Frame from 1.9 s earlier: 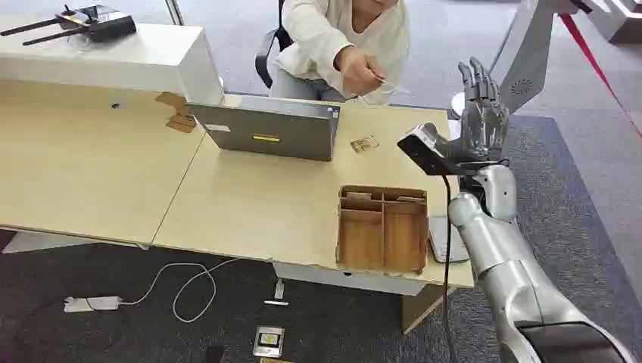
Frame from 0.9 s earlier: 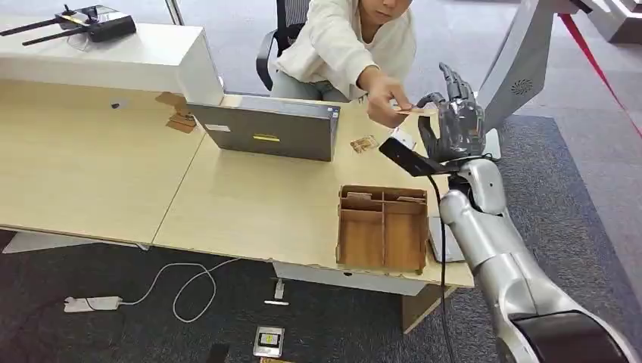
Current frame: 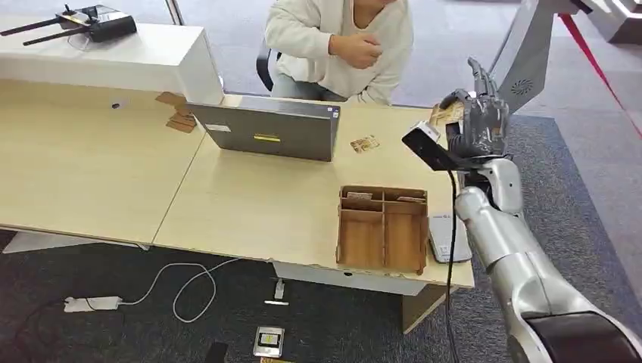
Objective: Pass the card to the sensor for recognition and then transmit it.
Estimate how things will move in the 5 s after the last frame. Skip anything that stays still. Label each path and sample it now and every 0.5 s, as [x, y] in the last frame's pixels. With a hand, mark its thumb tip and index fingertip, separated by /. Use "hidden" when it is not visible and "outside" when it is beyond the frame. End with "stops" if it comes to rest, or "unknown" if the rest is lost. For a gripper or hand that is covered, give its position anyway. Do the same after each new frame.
tan printed card: [447, 113] [498, 124] [530, 195] [515, 215] [483, 221] [467, 224] [468, 231] [473, 237] [488, 219] [502, 173] [471, 151]
robot hand: [450, 123]/[442, 106] [499, 135]/[492, 117] [529, 206]/[523, 189] [515, 224]/[507, 208] [483, 230]/[475, 215] [470, 233]/[462, 217] [472, 239]/[464, 224] [477, 245]/[469, 230] [489, 227]/[482, 212] [503, 181]/[497, 164] [472, 162]/[470, 134]
human hand on the left: [380, 44]/[381, 52] [317, 68]/[313, 81] [329, 64]/[327, 79] [325, 68]/[322, 82] [327, 68]/[325, 81] [327, 68]/[325, 81] [327, 68]/[325, 81] [327, 68]/[325, 81] [327, 68]/[325, 81] [311, 74]/[305, 90] [306, 80]/[299, 95]
human hand on the right: outside [328, 101]/[331, 108] [356, 102]/[362, 110] [348, 103]/[353, 110] [349, 104]/[354, 111] [350, 104]/[355, 111] [350, 104]/[355, 111] [350, 104]/[355, 111] [350, 104]/[355, 111] [360, 79]/[363, 88] [365, 84]/[370, 91]

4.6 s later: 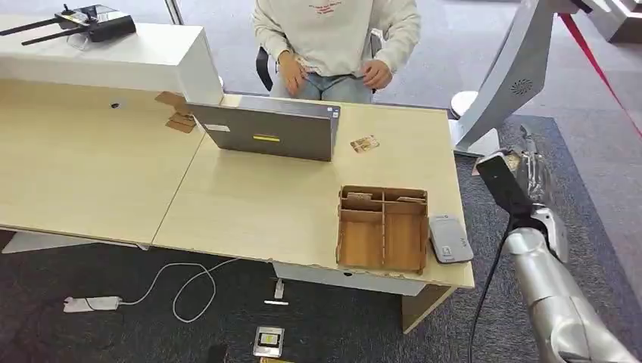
tan printed card: [505, 162] [462, 148] [420, 134] [377, 119] [378, 123] [379, 126] stops
robot hand: [506, 170]/[501, 153] [463, 160]/[462, 129] [421, 150]/[424, 104] [379, 139]/[385, 79] [403, 151]/[419, 93] [427, 162]/[453, 106] [440, 170]/[472, 115] [437, 179]/[465, 123] [430, 207]/[448, 152] [435, 222]/[452, 169] [422, 210]/[440, 160]
human hand on the left: [307, 75]/[300, 92] [306, 82]/[299, 96] [304, 88]/[298, 100] [303, 94]/[297, 103] [300, 93]/[294, 102] [298, 91]/[292, 101] [305, 93]/[299, 102] [322, 98]/[317, 106] [324, 99]/[319, 106] [323, 99]/[318, 106] [313, 101]/[308, 109]
human hand on the right: [362, 73]/[365, 82] [365, 87]/[371, 93] [369, 100]/[376, 104] [372, 113]/[382, 114] [366, 104]/[375, 108] [360, 94]/[368, 102] [351, 92]/[358, 101] [344, 100]/[349, 106] [352, 101]/[357, 107] [349, 101]/[354, 107] [373, 103]/[378, 109]

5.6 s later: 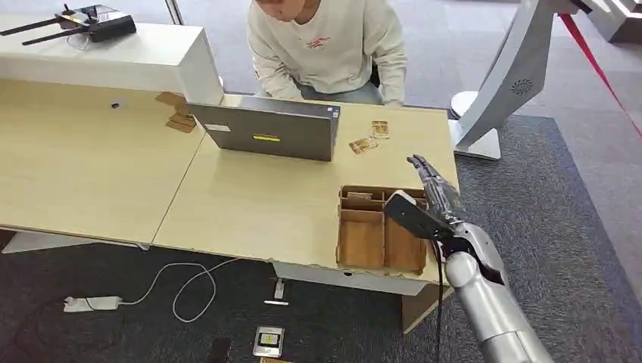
pale card: hidden hidden hidden hidden hidden hidden hidden [439, 124] [430, 122] [414, 120] [377, 100]
robot hand: [395, 208]/[408, 158] [398, 208]/[412, 160] [401, 209]/[415, 163] [404, 211]/[416, 166] [407, 209]/[415, 176] [409, 208]/[414, 187] [412, 204]/[414, 192] [433, 157]/[436, 145] [436, 127]/[439, 115] [416, 127]/[418, 115] [423, 120]/[439, 94]
human hand on the right: outside outside outside outside outside outside outside [376, 80]/[382, 89] [395, 101]/[406, 100] [408, 120]/[423, 113] [376, 98]/[384, 100]

